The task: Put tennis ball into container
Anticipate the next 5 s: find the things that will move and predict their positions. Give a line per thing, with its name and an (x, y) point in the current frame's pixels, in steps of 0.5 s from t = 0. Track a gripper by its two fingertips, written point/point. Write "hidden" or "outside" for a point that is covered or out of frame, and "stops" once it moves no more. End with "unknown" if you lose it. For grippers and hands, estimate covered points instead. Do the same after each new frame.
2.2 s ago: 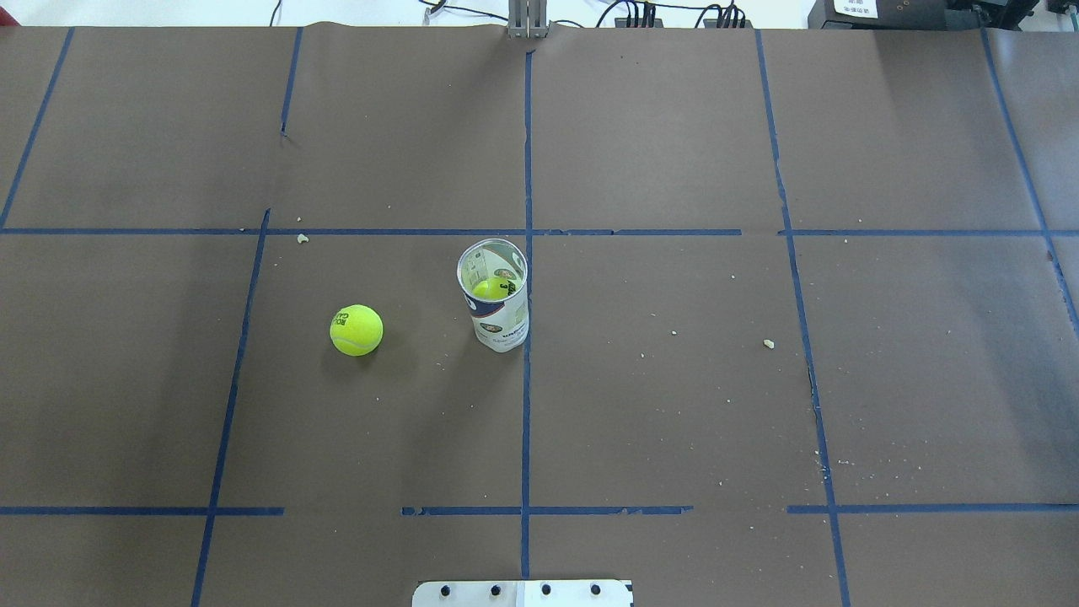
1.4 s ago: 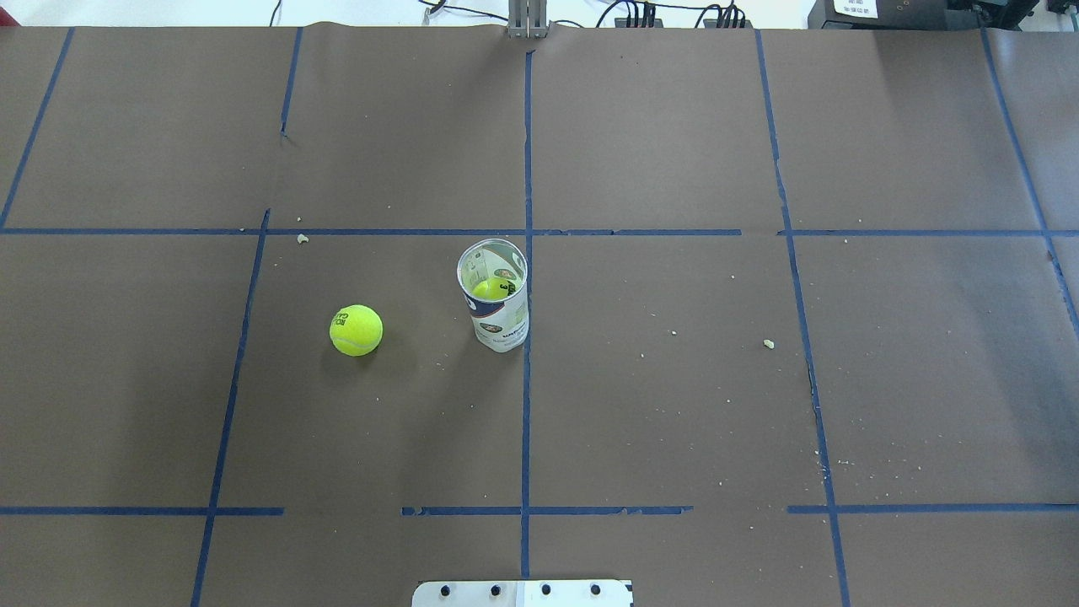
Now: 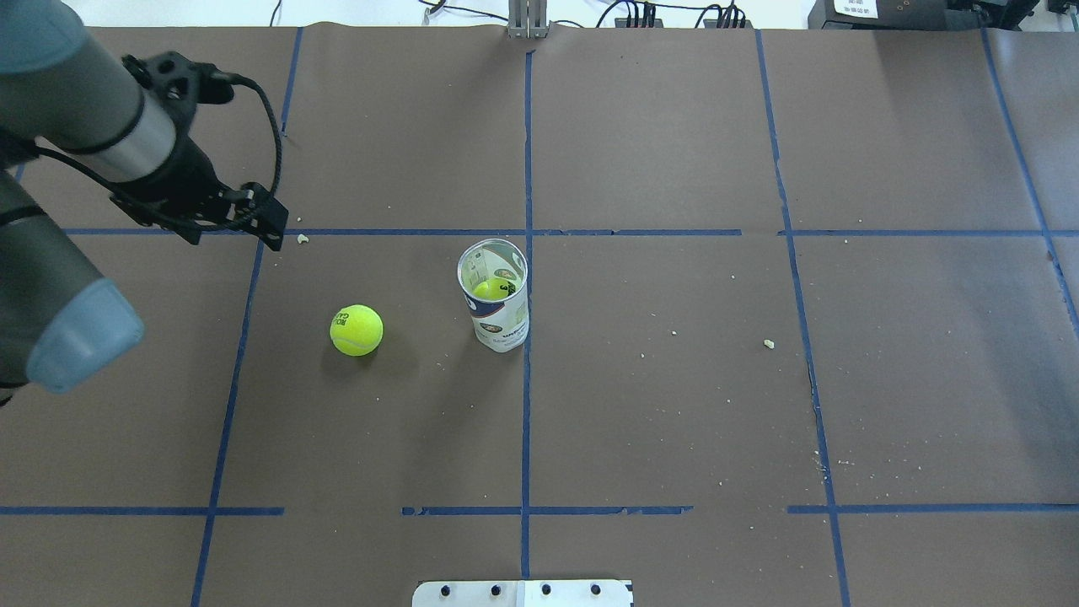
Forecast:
yellow tennis ball: (356, 330) (356, 330) (356, 330) (356, 330) (356, 330) (356, 330) (357, 330) (336, 293) (311, 250) (378, 249) (442, 254)
robot's left gripper: (197, 235)/(271, 241) (285, 295)/(352, 293) (310, 321)/(374, 318) (324, 340)/(386, 339) (327, 341)/(388, 340) (327, 335)/(388, 333) (327, 330)/(386, 329) (323, 299)/(368, 297) (279, 247)/(335, 244) (341, 238)/(401, 227) (429, 265)/(487, 252)

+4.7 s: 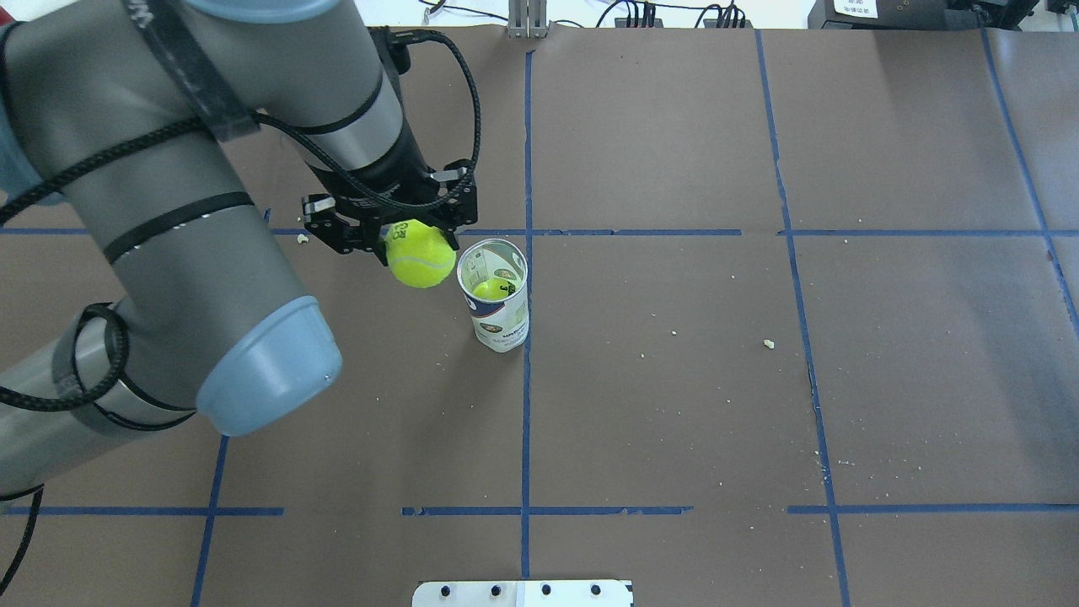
yellow tennis ball: (420, 253) (456, 254) (475, 255) (482, 261) (489, 274) stops
robot's left gripper: (391, 257)/(450, 244) (438, 264)/(494, 251) (449, 259)/(503, 247) (444, 259)/(512, 244) (428, 261)/(509, 243) (344, 237)/(423, 229) (122, 141)/(196, 157) outside outside outside outside

